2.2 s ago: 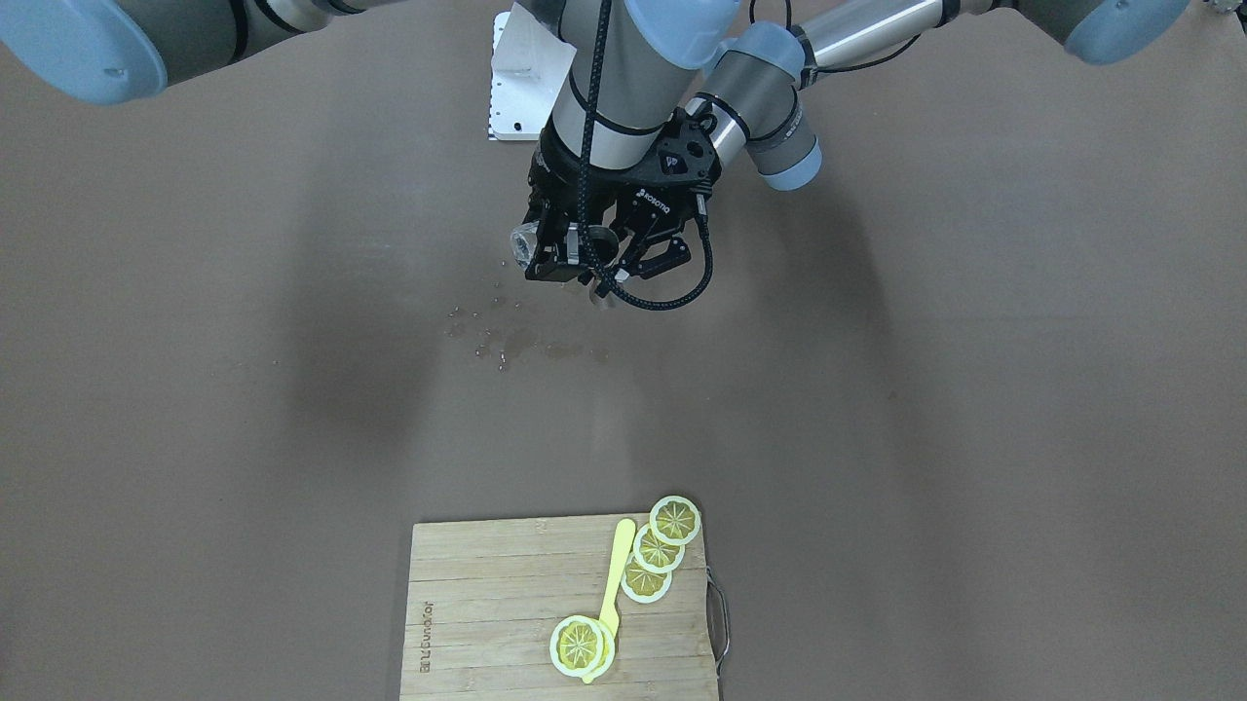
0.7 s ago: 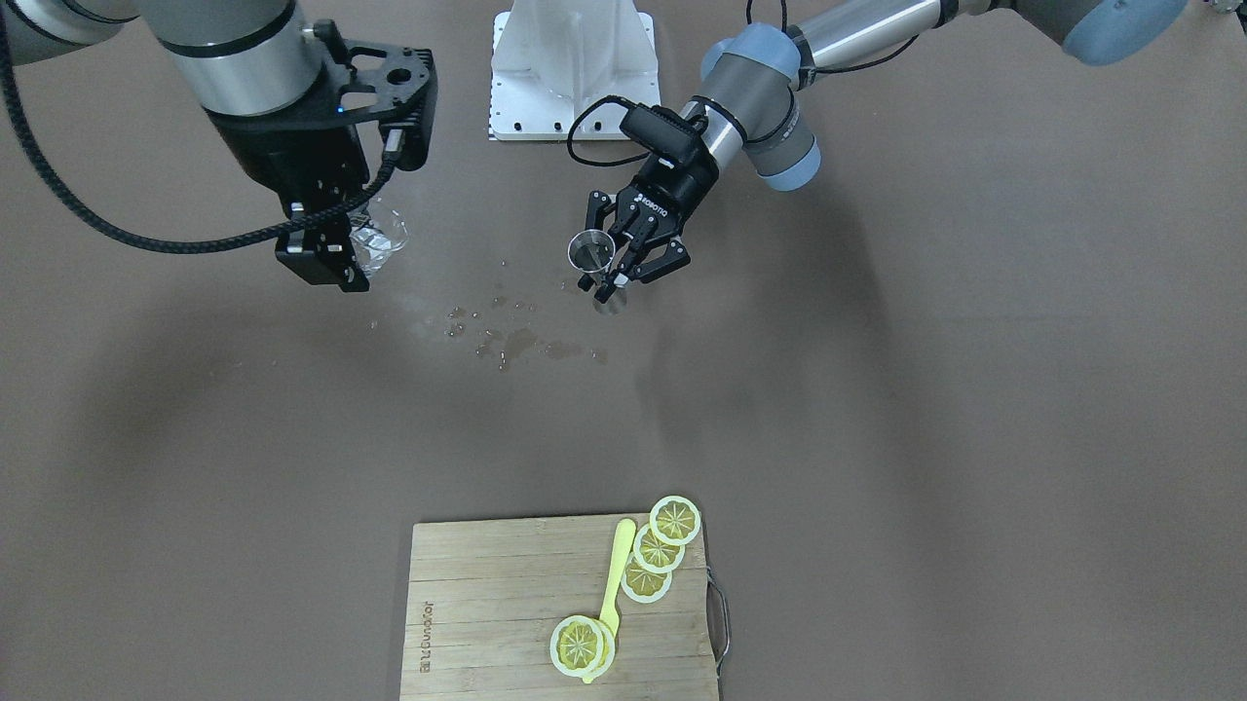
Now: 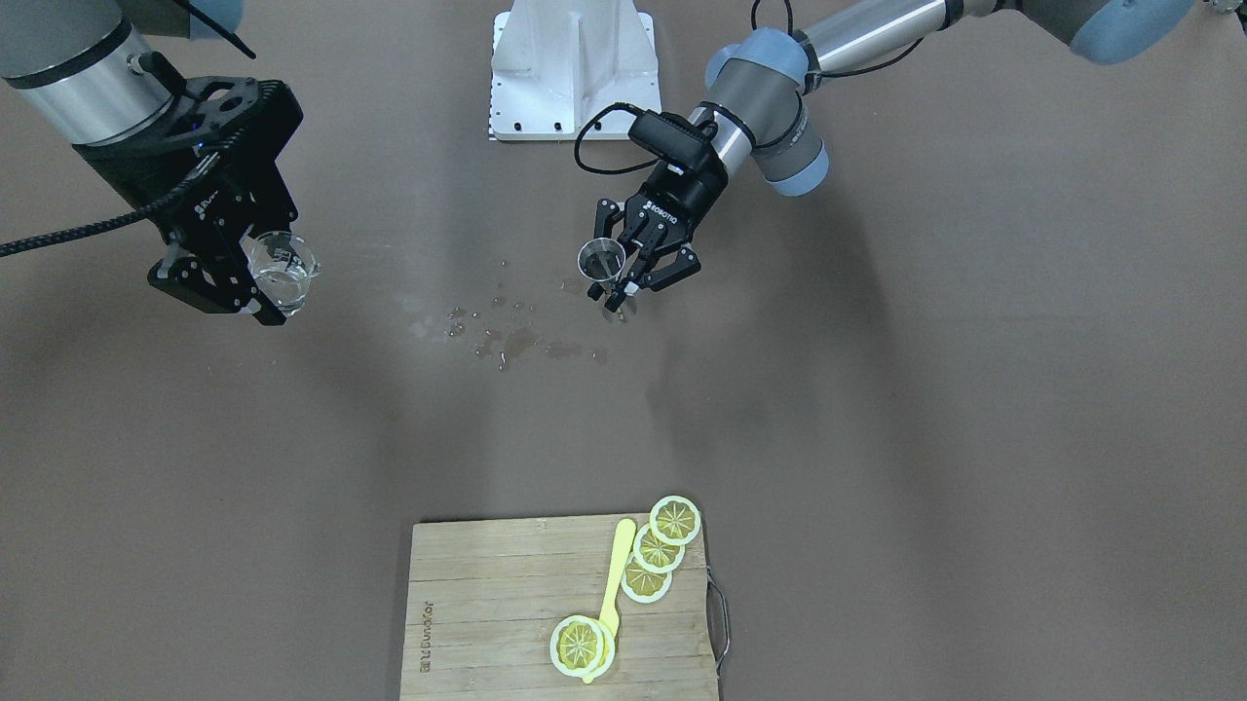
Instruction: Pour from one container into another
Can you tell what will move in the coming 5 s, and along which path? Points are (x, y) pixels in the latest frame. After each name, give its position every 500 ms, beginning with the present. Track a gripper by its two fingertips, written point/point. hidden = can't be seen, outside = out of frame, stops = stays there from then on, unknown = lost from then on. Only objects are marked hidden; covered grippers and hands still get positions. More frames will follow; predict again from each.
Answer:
clear glass measuring cup: (283, 271) (251, 289) (229, 317) (207, 344) (204, 362) (211, 376) (239, 385) (261, 392) (271, 398) stops
steel jigger: (610, 278) (630, 287) (667, 301) (704, 315) (796, 305) (869, 298) (898, 298) (921, 301) (930, 309) stops
robot's left gripper: (607, 311)/(593, 301) (624, 319)/(610, 310) (654, 327)/(638, 319) (702, 348)/(685, 341) (789, 345)/(771, 339) (872, 326)/(854, 322) (903, 321)/(886, 319) (926, 330)/(909, 330) (931, 337)/(915, 338) (946, 340)/(929, 343) (952, 346)/(936, 350)
robot's right gripper: (303, 281)/(280, 321) (285, 294)/(254, 332) (262, 311)/(236, 348) (243, 340)/(223, 378) (230, 353)/(214, 389) (237, 370)/(225, 407) (264, 376)/(254, 412) (286, 383)/(276, 419) (293, 387)/(284, 423) (298, 391)/(288, 426) (298, 383)/(282, 437)

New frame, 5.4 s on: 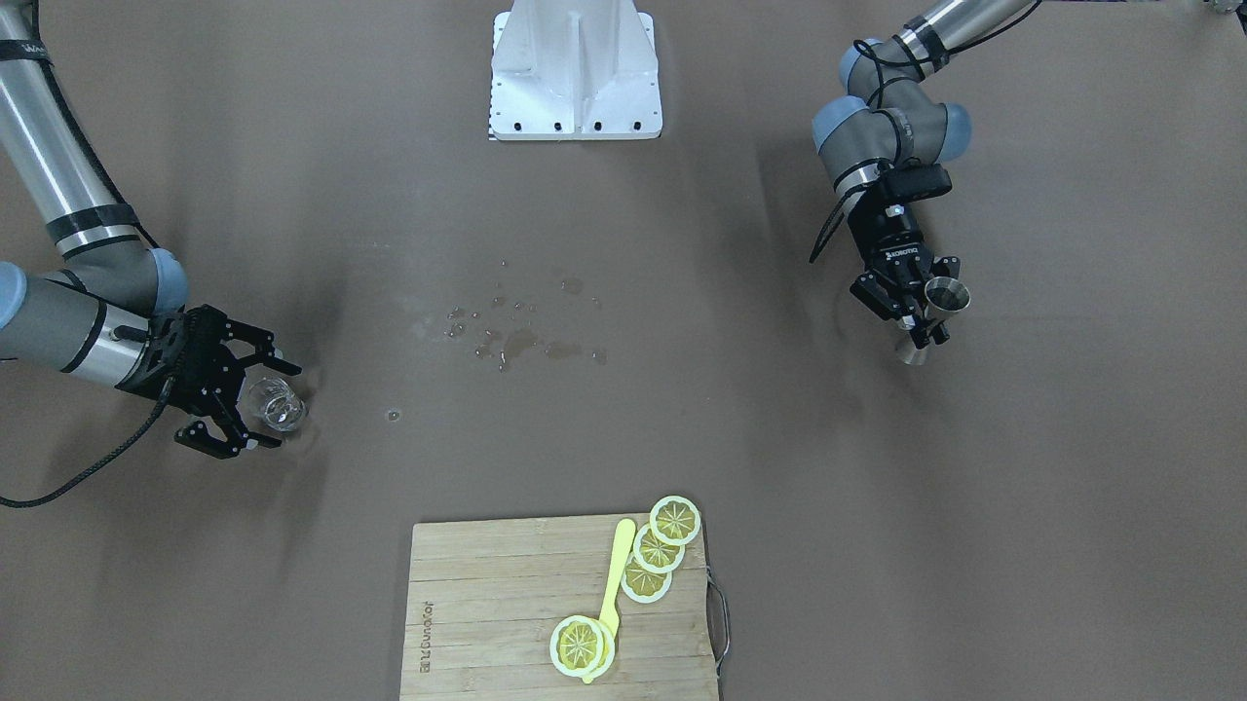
steel jigger: (933, 317) (918, 305) (904, 294) (896, 289) (889, 285) (879, 290) stops
robot's left gripper: (943, 344)/(928, 347) (921, 325)/(906, 328) (911, 318)/(896, 320) (900, 311)/(885, 313) (896, 308)/(881, 310) (895, 307)/(874, 309) (903, 303)/(864, 308) (906, 293)/(855, 299) (916, 273)/(850, 279) (928, 242)/(860, 244) (954, 209)/(882, 212)
robot's right gripper: (296, 376)/(277, 442) (287, 371)/(264, 441) (234, 373)/(198, 451) (152, 409)/(91, 490) (57, 455)/outside outside outside outside outside outside outside

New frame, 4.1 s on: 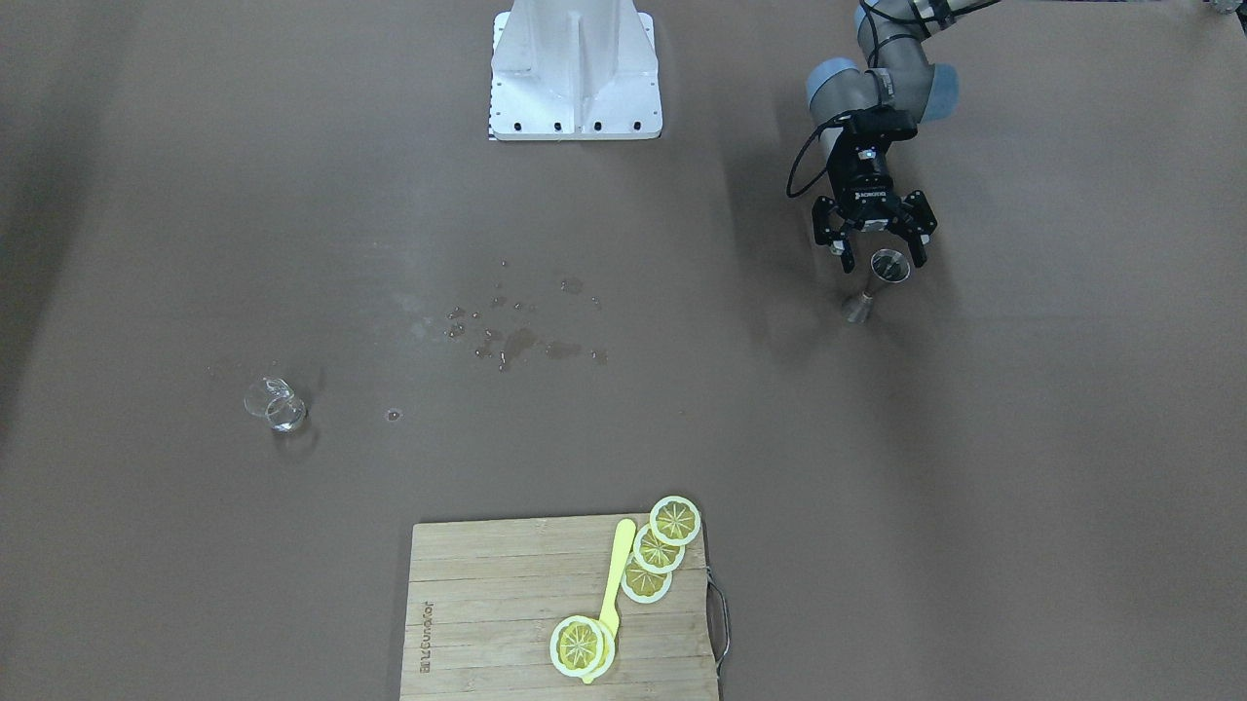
robot's left gripper: (919, 265)/(853, 271) (933, 234)/(865, 236) (957, 202)/(883, 204) (922, 194)/(841, 198) (863, 248)/(771, 248) (901, 388)/(802, 378) (1062, 475)/(963, 460) (1194, 410)/(1115, 409) outside/(1206, 307) outside outside

